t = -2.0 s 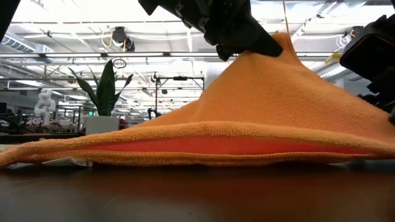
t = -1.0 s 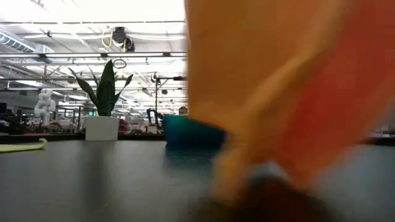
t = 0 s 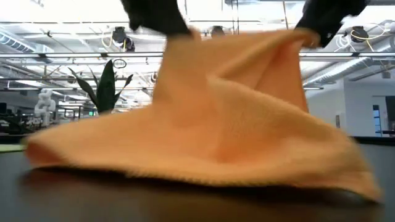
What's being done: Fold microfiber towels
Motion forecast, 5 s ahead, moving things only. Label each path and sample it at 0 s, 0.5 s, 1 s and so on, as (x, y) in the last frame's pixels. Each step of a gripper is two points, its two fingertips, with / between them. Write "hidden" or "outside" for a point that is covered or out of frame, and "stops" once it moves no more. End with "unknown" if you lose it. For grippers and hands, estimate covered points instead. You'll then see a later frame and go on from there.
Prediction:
orange microfiber towel: (213, 126) (197, 130) (180, 134) (180, 133) (188, 132) (192, 124) (188, 114) (179, 115) (170, 114) (170, 113) (196, 115)
left gripper: (190, 36)/(189, 33) (199, 54)/(198, 51) (209, 72)/(207, 69) (212, 68)/(211, 65) (214, 64)/(213, 61) (214, 48)/(213, 45) (214, 26)/(212, 23) (208, 17)/(207, 13) (193, 16)/(192, 13) (180, 21)/(178, 18) (173, 48)/(172, 45)
right gripper: (297, 38)/(296, 34) (301, 51)/(292, 44) (304, 63)/(288, 55) (270, 108)/(254, 93) (264, 122)/(259, 116) (276, 105)/(273, 101) (281, 101)/(277, 97) (256, 104)/(255, 99) (255, 84)/(255, 80) (256, 65)/(257, 62) (264, 56)/(266, 53)

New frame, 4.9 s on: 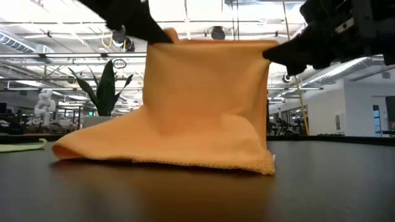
orange microfiber towel: (194, 114) (204, 117) (199, 120) (181, 124) (157, 130) (133, 137) (136, 147) stops
left gripper: (173, 44)/(172, 41) (176, 64)/(175, 62) (170, 75)/(169, 72) (140, 75)/(138, 72) (100, 74)/(103, 69) (67, 75)/(89, 74) (101, 84)/(120, 71) (136, 103)/(138, 96) (118, 114)/(122, 105) (93, 134)/(103, 128) (96, 140)/(107, 136)
right gripper: (263, 55)/(264, 52) (270, 57)/(272, 54) (256, 59)/(257, 55) (260, 100)/(261, 96) (271, 87)/(262, 81) (262, 88)/(239, 98) (241, 100)/(218, 105) (230, 130)/(217, 119) (238, 141)/(218, 127) stops

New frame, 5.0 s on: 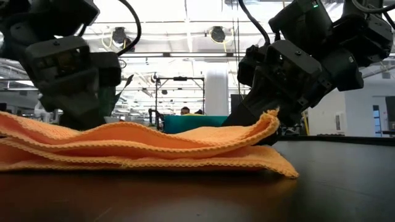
orange microfiber towel: (138, 147) (149, 146) (174, 128) (205, 105) (210, 105) (209, 110) (208, 115) (207, 118) stops
left gripper: (96, 140)/(107, 136) (115, 138)/(118, 135) (147, 104)/(148, 101) (186, 65)/(185, 63) (187, 80)/(186, 77) (186, 92)/(190, 89) (186, 105)/(193, 102) (173, 98)/(181, 95) (144, 61)/(146, 58) (76, 103)/(82, 100) (45, 143)/(62, 138)
right gripper: (235, 140)/(218, 129) (227, 131)/(225, 128) (229, 99)/(229, 95) (234, 68)/(235, 65) (238, 78)/(238, 75) (241, 91)/(237, 88) (244, 105)/(236, 101) (244, 100)/(237, 94) (241, 65)/(243, 57) (250, 45)/(258, 35) (253, 48)/(261, 39)

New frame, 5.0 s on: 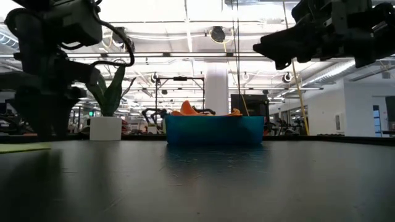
green microfiber towel: (17, 148) (19, 147) (73, 127) (157, 118) (162, 115) (157, 107) (165, 114) (174, 121) (182, 127) (182, 131) (182, 131)
left gripper: (45, 143)/(62, 138) (39, 146)/(44, 143) (135, 75)/(137, 72) (180, 50)/(182, 47) (194, 43)/(196, 40) (198, 15)/(201, 11) (216, 33)/(217, 29) (227, 46)/(229, 42) (211, 55)/(214, 48) (176, 105)/(183, 95) (160, 126)/(168, 110)
right gripper: (253, 48)/(261, 39) (252, 52)/(260, 44) (242, 55)/(250, 46) (219, 63)/(224, 52) (213, 67)/(216, 58) (216, 65)/(219, 56) (222, 63)/(219, 52) (227, 62)/(221, 51) (230, 71)/(231, 68) (244, 92)/(245, 89) (243, 90)/(244, 87)

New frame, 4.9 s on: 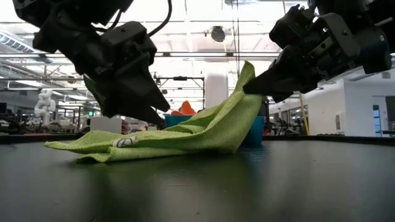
green microfiber towel: (182, 131) (182, 131) (188, 131) (194, 131) (193, 131) (191, 128) (188, 127) (189, 128) (192, 129) stops
left gripper: (163, 125)/(169, 109) (151, 131)/(166, 118) (155, 134)/(175, 122) (165, 135)/(185, 123) (176, 132)/(188, 120) (187, 118)/(189, 114) (185, 109)/(189, 102) (179, 123)/(186, 106) (179, 131)/(188, 111) (181, 122)/(191, 105) (178, 101)/(184, 89)

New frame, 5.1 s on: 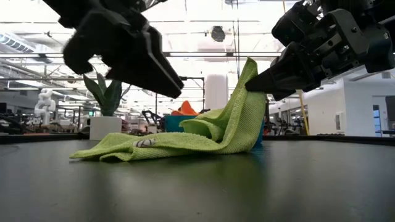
green microfiber towel: (194, 131) (194, 131) (194, 131) (227, 90) (193, 46) (205, 89) (236, 136) (237, 146) (252, 149) (256, 149) (256, 149)
left gripper: (178, 96)/(183, 86) (186, 132)/(190, 120) (187, 128)/(188, 125) outside outside outside outside (146, 116)/(149, 112) (143, 120)/(148, 113) (166, 129)/(170, 125) (175, 141)/(183, 139)
right gripper: (246, 87)/(247, 84) (245, 87)/(246, 84) (245, 88)/(246, 84) outside outside outside outside (273, 104)/(273, 101) (282, 122)/(282, 119) (284, 126)/(283, 123) (283, 126)/(282, 123)

